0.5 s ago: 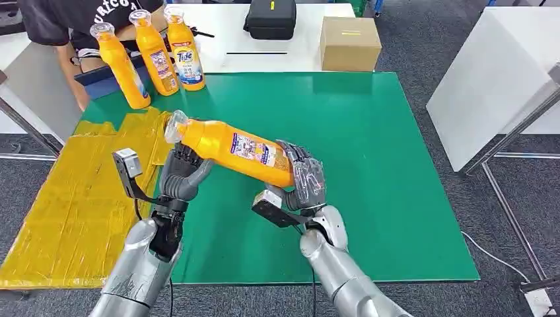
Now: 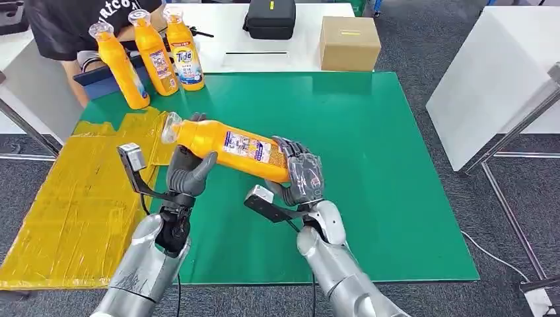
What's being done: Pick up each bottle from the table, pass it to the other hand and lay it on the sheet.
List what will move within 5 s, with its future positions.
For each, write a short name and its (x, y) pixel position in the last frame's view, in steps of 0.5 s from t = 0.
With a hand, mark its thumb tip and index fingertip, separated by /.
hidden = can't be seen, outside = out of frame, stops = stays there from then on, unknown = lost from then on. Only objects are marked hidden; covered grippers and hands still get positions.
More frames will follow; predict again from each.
orange detergent bottle: (229, 148) (225, 143) (221, 139) (217, 134) (206, 137) (195, 140) (184, 144) (183, 145) (182, 146) (158, 143) (119, 139)
left robot hand: (214, 153)/(202, 115) (217, 148)/(205, 116) (220, 143)/(207, 116) (222, 138)/(210, 117) (209, 135)/(198, 114) (196, 131)/(186, 111) (183, 127)/(174, 109) (181, 128)/(173, 111) (179, 129)/(172, 113) (155, 127)/(142, 111) (144, 133)/(88, 135)
right robot hand: (265, 180)/(274, 137) (264, 175)/(272, 132) (263, 171)/(269, 126) (263, 166)/(267, 121) (253, 171)/(257, 126) (243, 176)/(246, 130) (233, 181)/(236, 135) (232, 182)/(235, 135) (232, 182)/(235, 136) (232, 198)/(251, 147) (258, 208)/(289, 155)

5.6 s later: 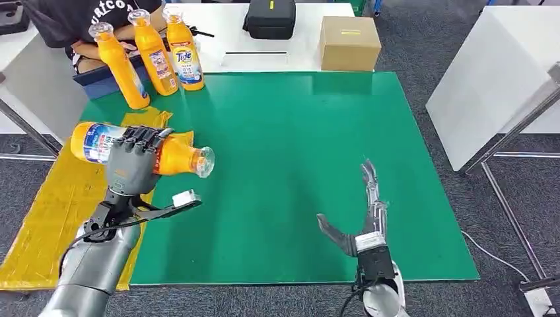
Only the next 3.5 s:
orange detergent bottle: (140, 149) (158, 169) (158, 179) (154, 185) (155, 187) (165, 169) (167, 165) (168, 163)
left robot hand: (157, 161)/(169, 130) (172, 185)/(193, 161) (170, 193)/(189, 170) (168, 196)/(182, 171) (168, 198)/(180, 167) (172, 198)/(182, 158) (184, 185)/(188, 147) (195, 169)/(165, 101)
right robot hand: (318, 216)/(364, 165) (338, 208)/(394, 156) (335, 207)/(390, 153) (331, 204)/(386, 149) (327, 203)/(383, 148) (326, 206)/(381, 151) (323, 211)/(376, 156) (322, 202)/(383, 146)

